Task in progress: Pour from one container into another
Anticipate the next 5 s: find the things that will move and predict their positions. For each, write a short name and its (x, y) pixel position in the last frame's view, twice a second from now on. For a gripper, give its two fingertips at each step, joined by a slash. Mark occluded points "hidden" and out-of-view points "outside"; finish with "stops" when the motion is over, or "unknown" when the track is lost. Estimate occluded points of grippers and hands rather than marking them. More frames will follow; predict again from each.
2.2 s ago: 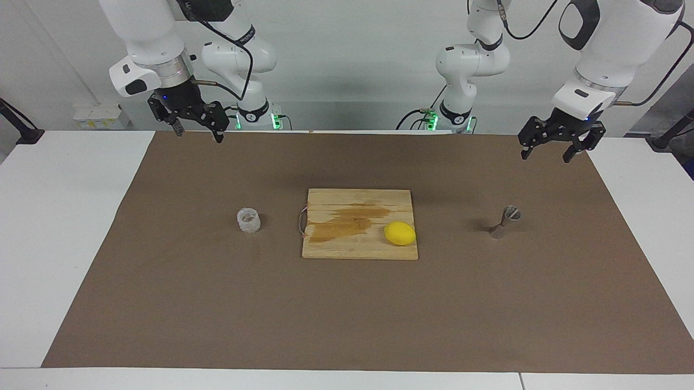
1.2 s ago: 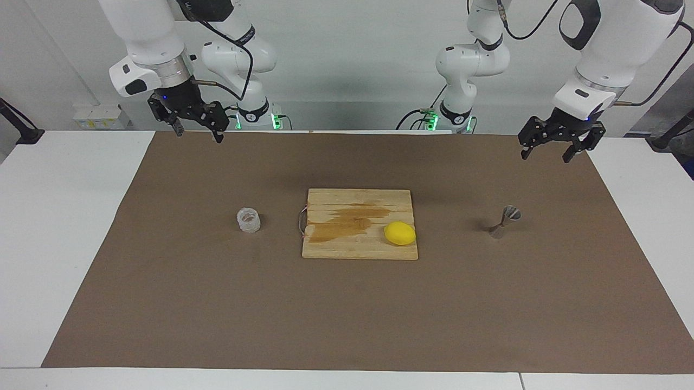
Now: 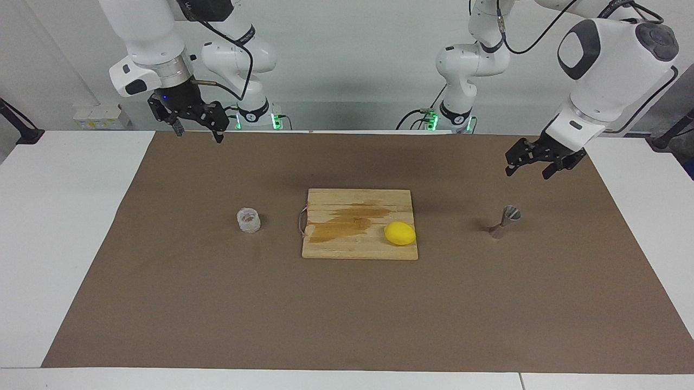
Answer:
robot's left gripper: (522, 184)/(549, 180) (534, 200)/(548, 187) (544, 219)/(542, 197) (531, 233)/(527, 207) (526, 235)/(520, 209) (517, 235)/(510, 208) (509, 230)/(503, 205) (509, 230)/(501, 205) (507, 229)/(500, 206) (503, 226)/(498, 210) (502, 224)/(498, 213)

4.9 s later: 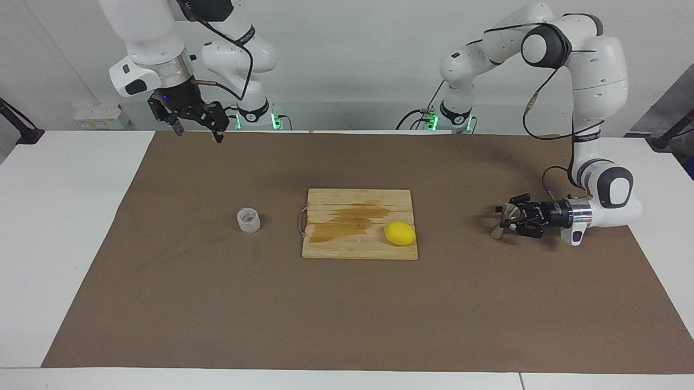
metal jigger: (503, 221) (504, 220) (503, 220) (498, 217) (485, 213) (453, 210) (413, 203) (389, 198) (377, 196) (375, 200) (373, 202)
robot's left gripper: (502, 224)/(498, 212) (501, 224)/(498, 215) (501, 225)/(498, 216) (499, 219)/(496, 210) (478, 217)/(475, 208) (435, 215)/(431, 205) (398, 208)/(394, 198) (381, 203)/(377, 195) (370, 201)/(366, 194) (371, 207)/(367, 200) (369, 208)/(365, 201)

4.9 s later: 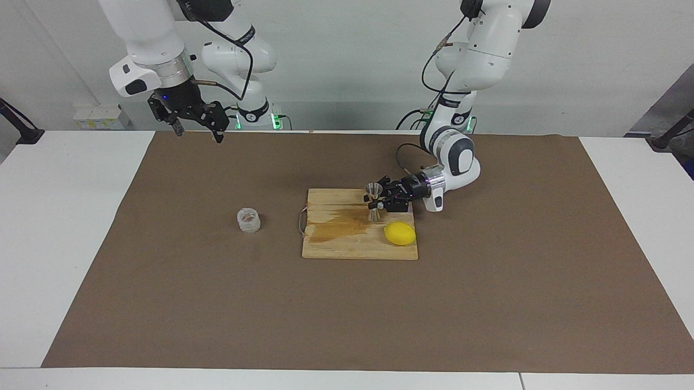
robot's left gripper: (370, 208)/(366, 202) (367, 208)/(363, 201) (366, 208)/(361, 201) (362, 208)/(358, 201) (363, 209)/(358, 201) (362, 209)/(357, 201) (366, 212)/(357, 198) (373, 218)/(359, 199) (380, 219)/(365, 200) (396, 215)/(384, 195) (415, 211)/(407, 190)
robot's right gripper: (183, 134)/(219, 140) (183, 134)/(219, 140) (183, 134)/(219, 140) (183, 134)/(219, 140) (183, 134)/(219, 140) (183, 134)/(219, 140) (183, 134)/(219, 140) (183, 134)/(219, 140) (183, 134)/(220, 140) (188, 143)/(225, 145) (193, 155)/(230, 147)

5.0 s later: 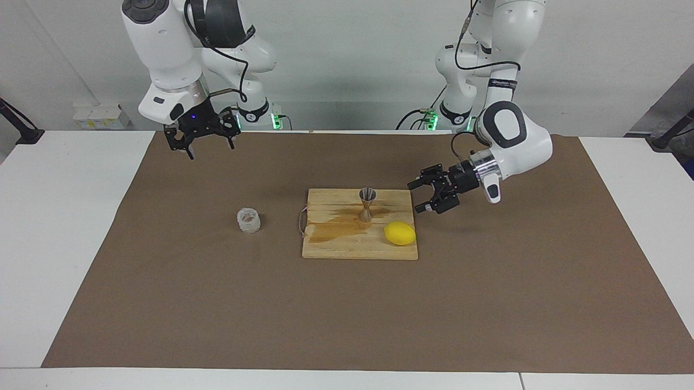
robot's left gripper: (416, 211)/(408, 190) (454, 199)/(452, 178) (494, 193)/(501, 175) (512, 186)/(536, 181) (525, 174)/(563, 176) (515, 152)/(554, 157) (510, 158)/(549, 162) (514, 157)/(552, 160) (518, 157)/(556, 159) (522, 154)/(561, 156) (529, 148)/(567, 150)
robot's right gripper: (194, 156)/(231, 147) (207, 176)/(235, 156) (227, 201)/(244, 175) (243, 217)/(254, 191) (243, 224)/(250, 198) (244, 227)/(252, 202) (249, 231)/(257, 206) (250, 231)/(258, 206) (248, 230)/(256, 206) (249, 230)/(256, 208) (253, 227)/(257, 213)

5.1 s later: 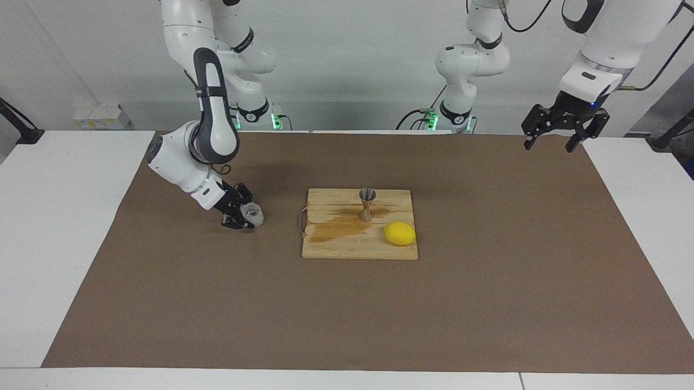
small clear cup: (252, 215) (255, 215) (264, 215) (282, 214) (303, 209) (322, 203) (339, 196) (346, 192) (349, 188) stops
robot's right gripper: (253, 227)/(257, 213) (254, 227)/(259, 213) (264, 226)/(269, 212) (283, 227)/(287, 213) (299, 224)/(304, 210) (321, 217)/(327, 203) (332, 209)/(338, 196) (339, 205)/(344, 193) (342, 201)/(345, 189) stops

